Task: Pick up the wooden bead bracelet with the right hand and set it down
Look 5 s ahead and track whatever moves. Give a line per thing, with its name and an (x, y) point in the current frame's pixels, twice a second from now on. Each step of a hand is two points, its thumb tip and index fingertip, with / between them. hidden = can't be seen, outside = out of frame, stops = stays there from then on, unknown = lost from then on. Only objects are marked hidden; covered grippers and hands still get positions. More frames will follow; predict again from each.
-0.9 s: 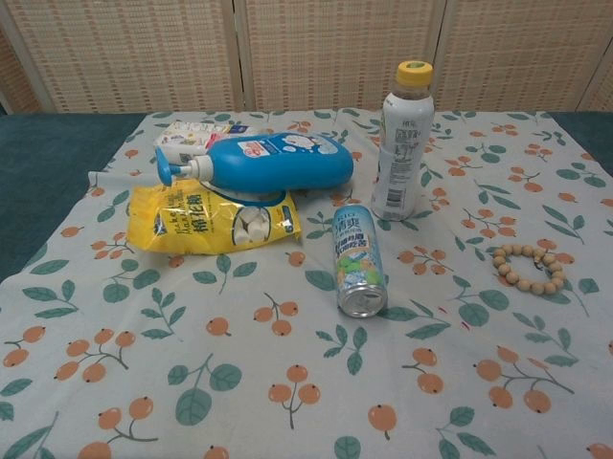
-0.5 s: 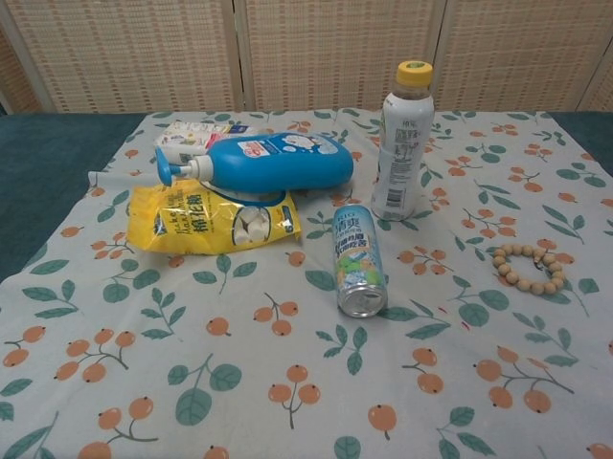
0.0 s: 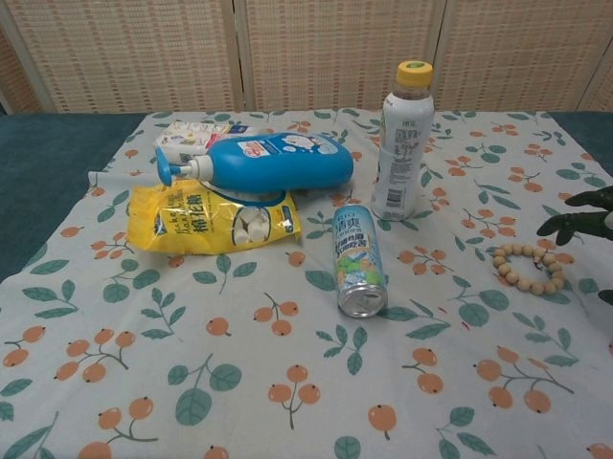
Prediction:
wooden bead bracelet: (529, 269) (529, 269) (533, 274) (539, 265) (532, 240) (507, 221) (487, 241) (475, 257) (472, 266) (474, 271) (474, 276)
right robot hand: (600, 295)/(538, 233) (570, 301)/(534, 270) (553, 303)/(543, 285) (559, 286)/(547, 277) (550, 247)/(535, 240) (525, 207)/(497, 199) (512, 206)/(465, 216) (507, 209)/(456, 233) (499, 235)/(459, 242) (494, 252)/(457, 250) (495, 251)/(447, 260)

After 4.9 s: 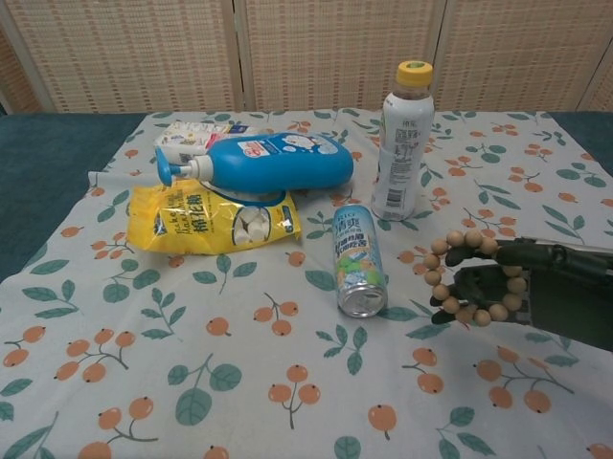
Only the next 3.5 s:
wooden bead bracelet: (475, 277) (468, 271) (462, 273) (455, 284) (466, 273) (504, 241) (534, 245) (531, 277)
right robot hand: (495, 254)/(447, 261) (495, 238)/(447, 254) (489, 235)/(455, 262) (483, 257)/(464, 279) (497, 264)/(473, 267) (532, 242)/(511, 240) (570, 244)/(533, 239) (567, 265)/(520, 248)

